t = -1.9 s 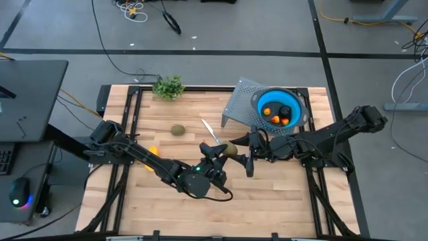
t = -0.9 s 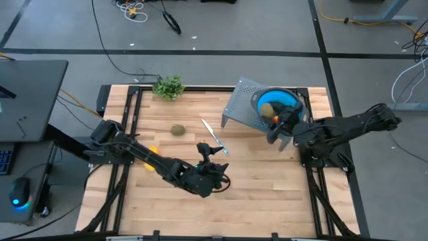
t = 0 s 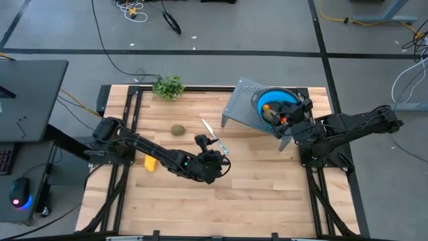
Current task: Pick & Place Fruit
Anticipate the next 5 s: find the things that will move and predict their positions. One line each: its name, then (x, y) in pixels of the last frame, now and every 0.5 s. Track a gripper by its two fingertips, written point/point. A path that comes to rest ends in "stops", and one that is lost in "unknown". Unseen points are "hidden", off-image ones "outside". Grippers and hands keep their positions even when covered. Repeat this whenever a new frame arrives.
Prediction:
small orange-red fruit: hidden hidden hidden hidden hidden (202, 144) (210, 145) (218, 146) (226, 147) (228, 152) (230, 158)
robot's left gripper: (219, 139)/(225, 154) (211, 136)/(217, 150) (207, 136)/(214, 148) (206, 136)/(213, 148) (202, 136)/(210, 147) (201, 136)/(208, 146) (203, 140)/(207, 145) (217, 147)/(218, 153) (229, 143)/(231, 149) (233, 150)/(234, 156) (235, 155)/(236, 160)
robot's right gripper: (270, 113)/(282, 102) (261, 122)/(269, 109) (259, 129)/(266, 115) (259, 131)/(265, 117) (257, 132)/(263, 118) (255, 134)/(261, 120) (255, 134)/(261, 120) (250, 150)/(251, 135) (242, 153)/(244, 138) (236, 155)/(237, 139) (232, 164)/(230, 147)

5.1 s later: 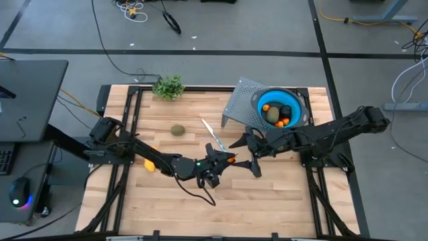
small orange-red fruit: (231, 159) (231, 159) (231, 158) (231, 157) (231, 157) (231, 157) (231, 154) (247, 133) (269, 114) (279, 110) (280, 112)
robot's left gripper: (235, 154)/(236, 160) (235, 154)/(235, 159) (235, 154)/(235, 159) (235, 154)/(235, 159) (235, 153)/(235, 159) (235, 153)/(235, 159) (234, 154)/(235, 161) (225, 145)/(232, 159) (226, 145)/(232, 161) (228, 148)/(233, 164) (228, 149)/(233, 164)
robot's right gripper: (231, 164)/(229, 148) (229, 165)/(227, 149) (229, 163)/(228, 151) (229, 161)/(228, 153) (229, 161)/(228, 153) (229, 161)/(228, 153) (230, 160)/(229, 152) (239, 138)/(241, 131) (266, 116)/(271, 110) (276, 112)/(282, 106) (274, 114)/(283, 105)

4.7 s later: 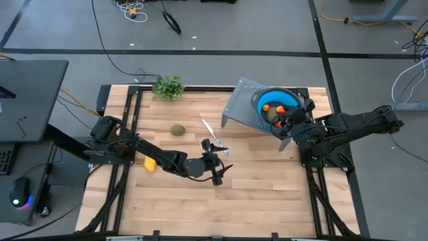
small orange-red fruit: (280, 110) (281, 113) (281, 116) stops
robot's left gripper: (228, 149)/(233, 164) (228, 147)/(234, 163) (226, 142)/(234, 156) (203, 137)/(211, 149) (183, 134)/(190, 144) (178, 126)/(185, 136) (174, 124)/(182, 135) (178, 121)/(185, 133) (179, 123)/(186, 135) (175, 127)/(183, 138) (176, 130)/(183, 141)
robot's right gripper: (276, 112)/(282, 106) (271, 113)/(281, 103) (246, 147)/(247, 132) (240, 161)/(237, 146) (245, 174)/(240, 159) (245, 173)/(241, 158) (246, 173)/(242, 158) stops

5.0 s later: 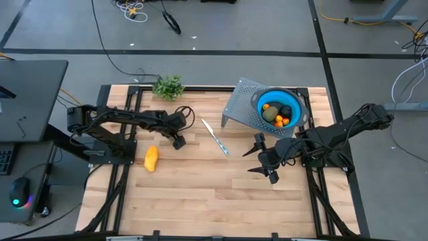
brown kiwi: hidden hidden hidden (200, 144) (212, 152) (219, 156) (225, 160) (225, 161) (225, 161) (227, 157) (243, 132)
robot's left gripper: (176, 130)/(183, 141) (173, 133)/(179, 145) (174, 137)/(179, 144) (204, 142)/(206, 149) (210, 151)/(212, 159) (218, 157)/(219, 165) (224, 159)/(224, 168) (224, 161)/(224, 169) (224, 160)/(224, 169) (222, 150)/(222, 163) (204, 133)/(209, 147)
robot's right gripper: (248, 171)/(243, 156) (248, 171)/(243, 156) (248, 171)/(243, 156) (241, 164)/(237, 150) (227, 166)/(225, 153) (225, 170)/(221, 153) (222, 173)/(217, 157) (222, 171)/(218, 159) (222, 170)/(218, 160) (224, 163)/(221, 152) (237, 138)/(238, 127)

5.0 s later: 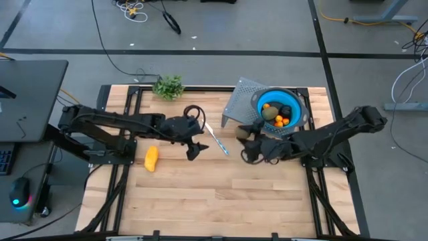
brown kiwi: (243, 132) (265, 112) (271, 108) (274, 116) (275, 120) (276, 120) (276, 120) hidden (276, 120) stops
yellow mango: (152, 159) (152, 159) (152, 159) hidden (152, 159) (152, 158) (153, 157) (155, 158) (174, 154) (203, 157) (220, 159)
robot's left gripper: (204, 133)/(209, 147) (178, 145)/(185, 158) (165, 146)/(174, 158) (156, 153)/(167, 163) (146, 157)/(159, 164) (144, 160)/(156, 164) (145, 162)/(158, 165) (149, 164)/(158, 166) (167, 159)/(173, 164) (197, 154)/(201, 161) (221, 158)/(223, 166)
robot's right gripper: (237, 138)/(238, 127) (257, 116)/(262, 105) (265, 113)/(271, 101) (265, 110)/(275, 95) (255, 126)/(259, 109) (254, 125)/(257, 107) (252, 126)/(256, 109) (250, 132)/(252, 114) (241, 144)/(238, 126) (237, 163)/(231, 145) (236, 170)/(228, 155)

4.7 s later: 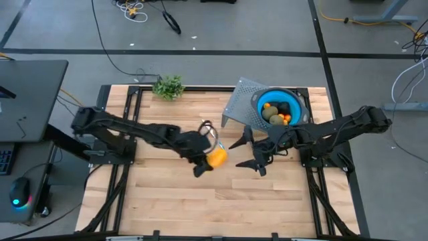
yellow mango: (215, 159) (222, 160) (227, 161) (227, 161) (228, 161) (231, 154) (243, 132) (259, 114) (273, 101) (277, 102) (276, 103)
robot's left gripper: (210, 161)/(212, 169) (221, 158)/(223, 166) (224, 161)/(224, 170) (224, 161)/(224, 170) (224, 160)/(224, 169) (225, 151)/(226, 165) (216, 134)/(220, 150) (217, 136)/(221, 154) (225, 143)/(224, 161) (221, 145)/(220, 162) (210, 138)/(210, 156)
robot's right gripper: (236, 166)/(229, 149) (235, 168)/(228, 152) (230, 169)/(223, 154) (230, 169)/(224, 155) (229, 167)/(224, 156) (230, 161)/(226, 149) (243, 138)/(242, 126) (260, 115)/(264, 102) (271, 105)/(277, 93) (273, 105)/(280, 92) (272, 102)/(282, 87)

